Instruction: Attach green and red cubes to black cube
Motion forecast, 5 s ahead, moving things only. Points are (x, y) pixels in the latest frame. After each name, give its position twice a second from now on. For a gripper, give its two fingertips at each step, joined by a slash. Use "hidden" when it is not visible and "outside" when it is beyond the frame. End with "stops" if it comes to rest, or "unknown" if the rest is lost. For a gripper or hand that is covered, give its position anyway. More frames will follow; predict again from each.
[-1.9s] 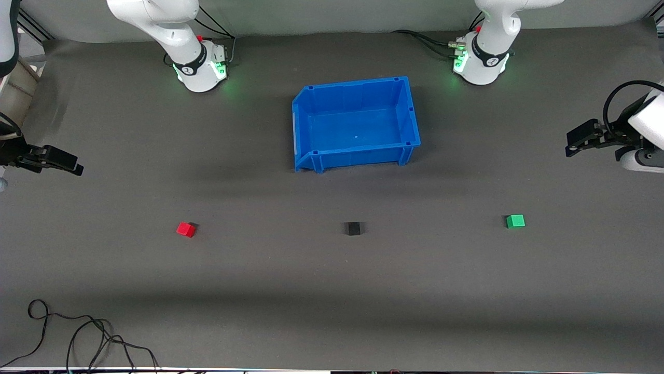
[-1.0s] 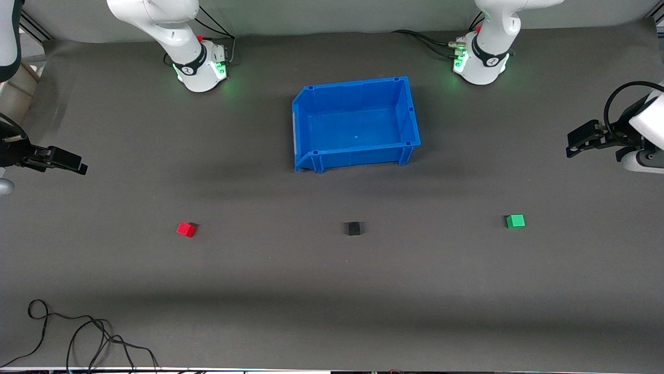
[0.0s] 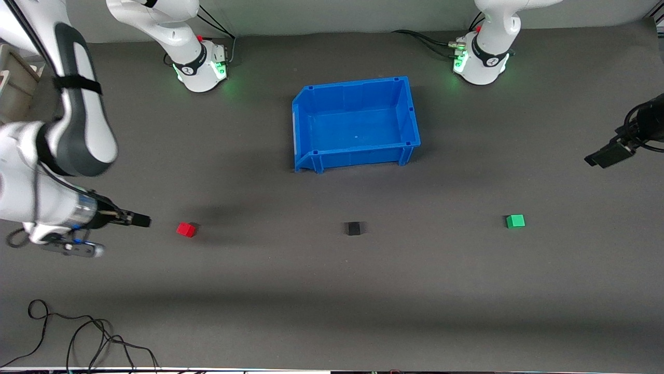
red cube: (186, 230) (186, 230) (186, 230) (186, 230) (186, 230) (186, 230) (186, 230) (186, 234) (191, 241) (220, 247) (268, 247)
green cube: (516, 221) (516, 221) (516, 221) (516, 221) (516, 221) (516, 221) (516, 221) (516, 221) (515, 221) (509, 225) (477, 229)
robot's left gripper: (589, 161)/(618, 135) (600, 170)/(597, 129) (609, 179)/(594, 140) (580, 199)/(566, 164) (550, 218)/(539, 187) (530, 226)/(524, 197) (526, 232)/(519, 204) (523, 233)/(516, 207) (518, 228)/(514, 214) (519, 236)/(516, 224) (481, 238)/(480, 225)
robot's right gripper: (117, 218)/(148, 223) (145, 229)/(172, 235) (162, 227)/(186, 234) (174, 229)/(198, 236) (173, 230)/(195, 236) (179, 231)/(193, 235) (181, 233)/(191, 235) (181, 236)/(190, 240) (183, 240)/(189, 249) (213, 243)/(216, 255) (267, 244)/(267, 257)

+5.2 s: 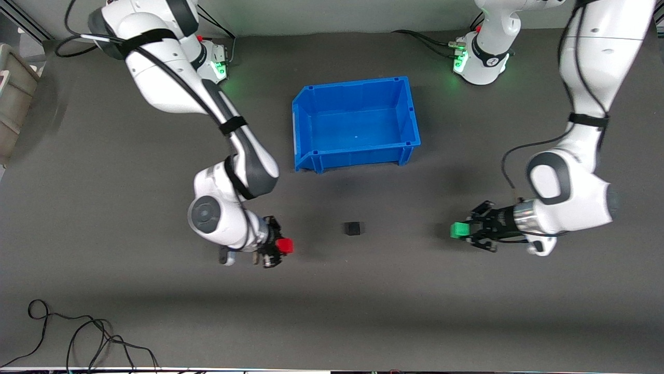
red cube: (284, 246) (315, 235) (334, 230) (340, 229) stops
green cube: (460, 230) (420, 226) (391, 223) (376, 225) (372, 228) (366, 228) stops
robot's left gripper: (461, 239)/(462, 226) (418, 234)/(420, 222) (386, 231)/(387, 220) (375, 233)/(375, 222) (372, 235)/(373, 224) (366, 234)/(366, 223) (364, 236)/(365, 218) (388, 245)/(391, 218) (469, 231)/(480, 203) (540, 200)/(561, 180) (570, 173)/(607, 168)
robot's right gripper: (283, 242)/(283, 254) (314, 230)/(315, 242) (333, 226)/(334, 237) (336, 225)/(337, 236) (338, 225)/(339, 237) (340, 225)/(340, 236) (340, 227)/(340, 238) (339, 223)/(340, 245) (324, 229)/(326, 253) (238, 218)/(250, 247) (102, 191)/(129, 213)

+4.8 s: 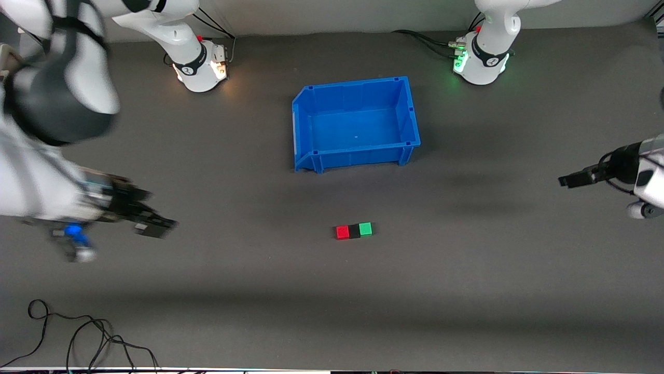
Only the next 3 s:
robot's left gripper: (560, 182)/(591, 170) (581, 161)/(621, 159) (569, 154)/(612, 155) (561, 154)/(605, 156) (564, 154)/(609, 157) (566, 155)/(612, 156) (571, 154)/(617, 156)
robot's right gripper: (154, 198)/(177, 225) (36, 178)/(71, 190) (31, 180)/(67, 186) (44, 173)/(81, 178) (46, 168)/(82, 172) (52, 167)/(88, 170) (53, 167)/(88, 170)

